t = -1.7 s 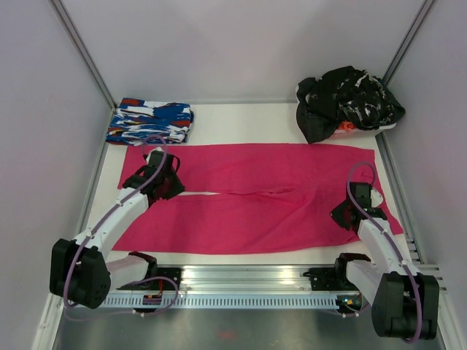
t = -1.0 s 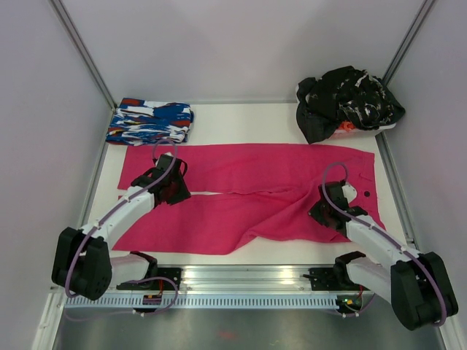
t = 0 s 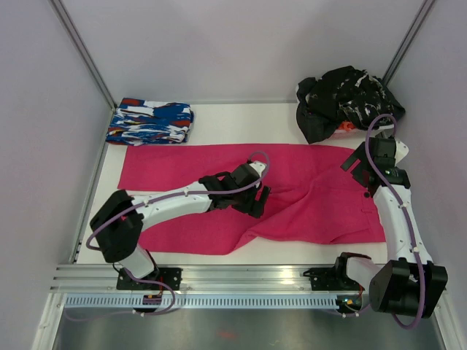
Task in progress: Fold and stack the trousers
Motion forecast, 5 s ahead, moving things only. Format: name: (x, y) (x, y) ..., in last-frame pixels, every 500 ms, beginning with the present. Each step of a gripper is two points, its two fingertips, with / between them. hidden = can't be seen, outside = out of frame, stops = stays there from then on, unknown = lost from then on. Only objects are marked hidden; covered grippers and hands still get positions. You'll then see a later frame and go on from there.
robot's left gripper: (243, 203)/(262, 212) (259, 229)/(265, 233) (226, 211)/(248, 214) (200, 219)/(211, 217) (203, 215)/(203, 215) (183, 216)/(197, 212) (168, 202)/(190, 192) (143, 182)/(161, 166) (130, 186)/(146, 171) (122, 192)/(138, 177) (117, 192)/(129, 180)
robot's right gripper: (348, 168)/(368, 184) (343, 180)/(365, 195) (334, 188)/(355, 202) (332, 186)/(353, 200) (332, 186)/(353, 200) (331, 187)/(352, 201) (327, 184)/(347, 197) (325, 180)/(344, 193) stops

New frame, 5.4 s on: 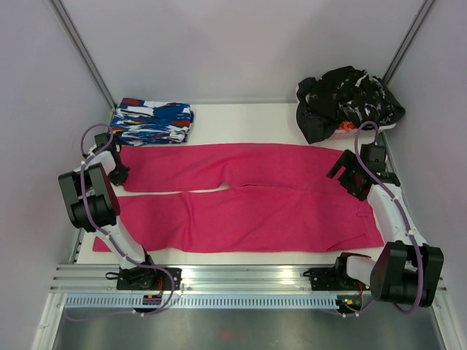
robot's left gripper: (122, 183)/(122, 183) (108, 186)/(108, 186) (104, 180)/(117, 166) (129, 162)/(148, 150) (142, 175)/(162, 166) (146, 176)/(166, 166) (142, 174)/(162, 163) (139, 177)/(158, 164) (139, 199)/(155, 180) (137, 212)/(149, 190) (141, 216)/(154, 194)
robot's right gripper: (328, 175)/(348, 190) (331, 174)/(351, 189) (331, 175)/(351, 189) (327, 167)/(347, 181) (324, 158)/(342, 171) (330, 148)/(348, 162) (343, 151)/(357, 169) (350, 147)/(364, 166) (349, 152)/(360, 173) (354, 192)/(363, 216) (355, 214)/(366, 238)

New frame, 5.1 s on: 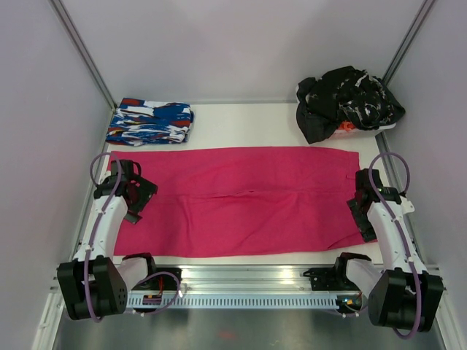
pink trousers: (236, 202) (236, 202) (235, 202) (235, 202) (234, 201) (233, 201) (233, 201) (233, 200) (234, 190) (234, 173) (232, 170)
robot's left gripper: (141, 215)/(154, 194) (138, 209)/(153, 189) (137, 210)/(153, 190) (133, 217)/(145, 196) (115, 248)/(116, 225) (110, 257)/(107, 235) (108, 254)/(106, 231) (109, 249)/(108, 240) (106, 239)/(106, 239) (92, 181)/(92, 181) (104, 158)/(104, 158)
robot's right gripper: (356, 214)/(367, 238) (367, 217)/(373, 242) (358, 222)/(361, 246) (354, 233)/(355, 237) (353, 233)/(354, 233) (352, 228)/(352, 229) (352, 226)/(353, 227) (353, 226)/(353, 227) (357, 212)/(357, 212) (361, 152)/(361, 152) (352, 148)/(352, 148)

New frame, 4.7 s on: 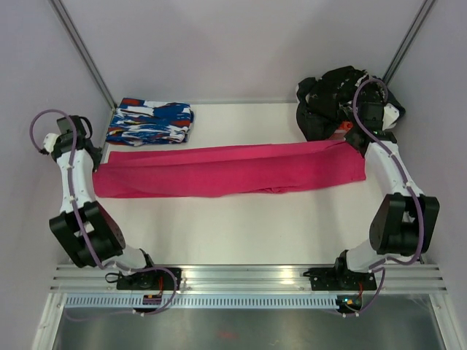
pink trousers: (232, 170) (232, 170) (233, 170) (234, 174) (236, 179) (235, 182) (234, 178) (233, 175) stops
robot's left gripper: (95, 166)/(95, 166) (109, 157)/(109, 157) (100, 151)/(100, 151) (92, 178)/(92, 178) (82, 191)/(82, 191) (90, 194)/(90, 194) (100, 166)/(100, 166) (109, 166)/(109, 166) (105, 161)/(108, 158) (88, 152)/(104, 134) (93, 184)/(109, 167)
robot's right gripper: (354, 140)/(354, 140) (351, 150)/(351, 150) (367, 148)/(367, 148) (369, 188)/(369, 188) (373, 201)/(373, 201) (365, 200)/(365, 200) (351, 170)/(351, 170) (343, 164)/(343, 164) (342, 154)/(346, 157) (335, 133)/(354, 142) (322, 154)/(340, 162)

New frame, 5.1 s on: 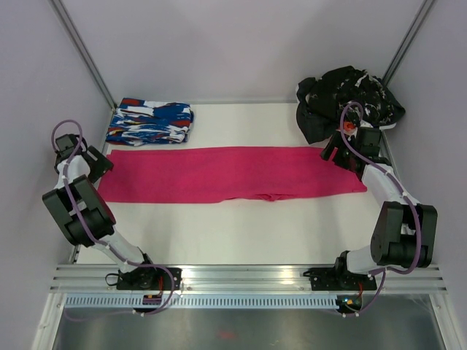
pink trousers: (232, 174) (232, 174) (232, 174) (232, 174) (230, 172) (246, 172) (261, 173) (265, 173) (268, 173) stops
robot's left gripper: (94, 187)/(110, 170) (100, 186)/(117, 173) (100, 181)/(115, 171) (109, 174)/(111, 173) (108, 163)/(108, 163) (171, 149)/(171, 149) (213, 159)/(213, 159) (237, 160)/(237, 160) (250, 160)/(250, 160) (257, 163)/(257, 163) (262, 164)/(262, 164)
robot's right gripper: (321, 154)/(340, 162) (321, 155)/(339, 163) (323, 157)/(341, 165) (327, 156)/(347, 163) (329, 154)/(349, 162) (323, 160)/(341, 169) (320, 164)/(338, 173) stops

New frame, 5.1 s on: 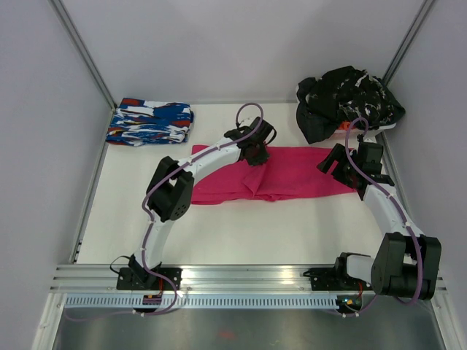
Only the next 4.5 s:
pink trousers: (272, 173) (273, 173) (273, 173) (273, 173) (273, 173) (233, 162) (240, 163) (255, 167) (262, 166) (262, 166)
robot's left gripper: (264, 162)/(264, 162) (260, 168)/(281, 161) (178, 164)/(197, 151) (180, 181)/(196, 172) (195, 176)/(195, 176) (160, 139)/(160, 139) (228, 141)/(228, 141) (268, 161)/(268, 161) (291, 164)/(291, 164) (292, 168)/(315, 164)
robot's right gripper: (318, 166)/(336, 176) (317, 165)/(335, 175) (283, 164)/(301, 167) (304, 170)/(317, 173) (339, 154)/(354, 161) (325, 167)/(339, 174) (321, 168)/(336, 176) (333, 162)/(351, 173) (332, 159)/(350, 170) (330, 160)/(348, 171)

